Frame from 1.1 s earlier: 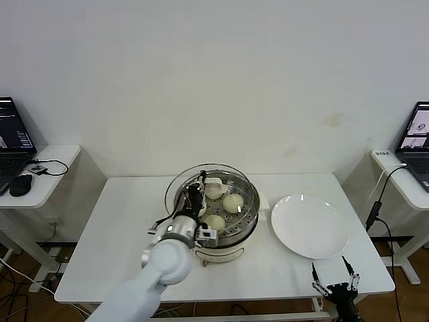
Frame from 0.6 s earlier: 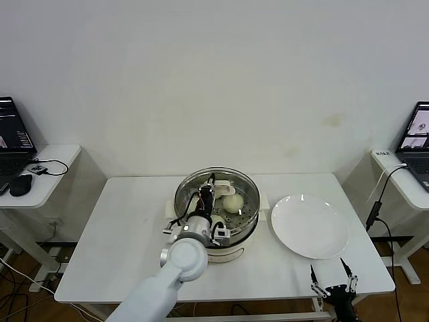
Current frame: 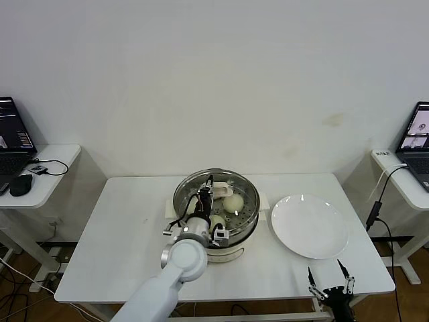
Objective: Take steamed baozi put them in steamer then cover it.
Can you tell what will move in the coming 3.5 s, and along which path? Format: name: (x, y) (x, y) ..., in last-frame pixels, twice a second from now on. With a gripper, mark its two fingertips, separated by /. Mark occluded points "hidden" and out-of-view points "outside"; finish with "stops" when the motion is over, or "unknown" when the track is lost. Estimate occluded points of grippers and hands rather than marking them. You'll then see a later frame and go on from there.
robot's left gripper: (212, 175)/(213, 177) (215, 177)/(215, 179) (216, 177)/(217, 181) (211, 173)/(214, 189) (201, 181)/(210, 202) (144, 207)/(174, 221) (110, 250)/(142, 251) (106, 270)/(137, 266)
robot's right gripper: (339, 261)/(311, 267) (339, 262)/(310, 268) (338, 263)/(309, 269) (335, 263)/(307, 270) (332, 265)/(304, 272) (329, 265)/(301, 273) (319, 268)/(291, 277) (309, 270)/(282, 277)

